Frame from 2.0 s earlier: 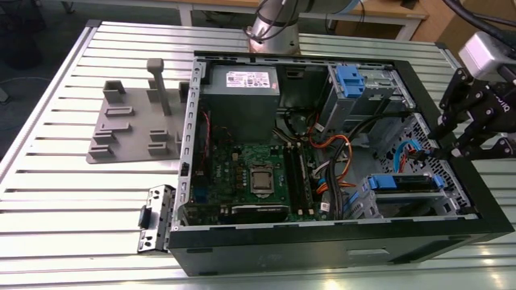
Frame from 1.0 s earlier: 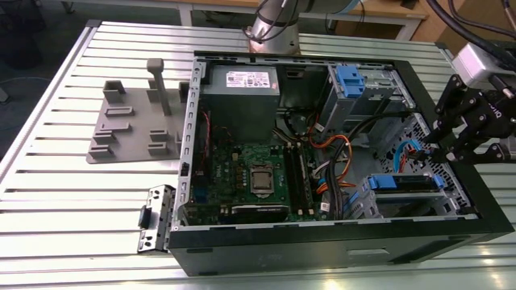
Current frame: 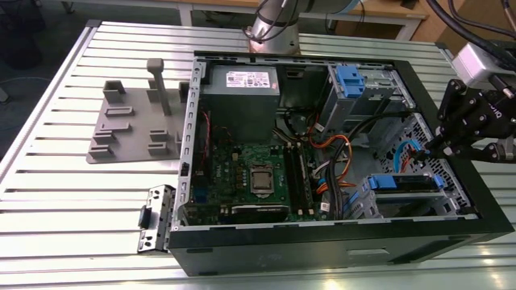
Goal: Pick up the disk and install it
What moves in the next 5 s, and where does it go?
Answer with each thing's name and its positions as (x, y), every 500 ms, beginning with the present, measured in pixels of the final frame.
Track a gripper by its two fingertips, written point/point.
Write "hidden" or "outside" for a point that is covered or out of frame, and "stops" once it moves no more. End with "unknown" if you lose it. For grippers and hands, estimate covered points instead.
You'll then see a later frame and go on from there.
gripper: (437, 147)/(439, 153) (437, 148)/(439, 153) (439, 145)/(441, 151) (440, 144)/(442, 149) (438, 145)/(440, 150) (440, 153)/(443, 158) (443, 163)/(445, 169) (435, 165)/(438, 171) (431, 168)/(433, 174) (427, 169)/(429, 175) (425, 169)/(427, 175)

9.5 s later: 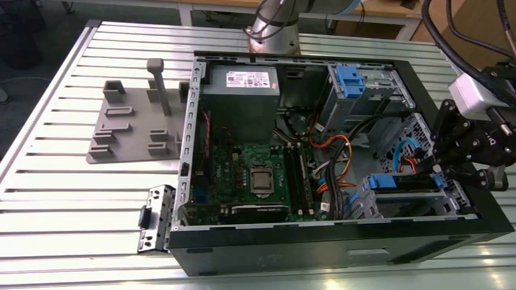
gripper: (428, 169)/(429, 169) (429, 171)/(429, 171) (427, 172)/(427, 172) (428, 171)/(428, 171) (436, 168)/(436, 168) (443, 164)/(443, 164) (450, 159)/(450, 159) (450, 159)/(450, 159) (450, 159)/(450, 159) (449, 155)/(452, 162) (446, 148)/(455, 169)

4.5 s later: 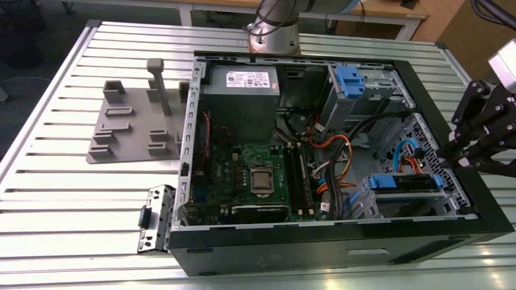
gripper: (449, 155)/(452, 162) (446, 148)/(455, 169) (444, 148)/(453, 169) (435, 144)/(443, 165) (427, 146)/(436, 167) (422, 150)/(430, 170) (422, 150)/(430, 170) (423, 155)/(428, 166) (424, 159)/(426, 162) (424, 159)/(425, 163) (421, 162)/(422, 166)

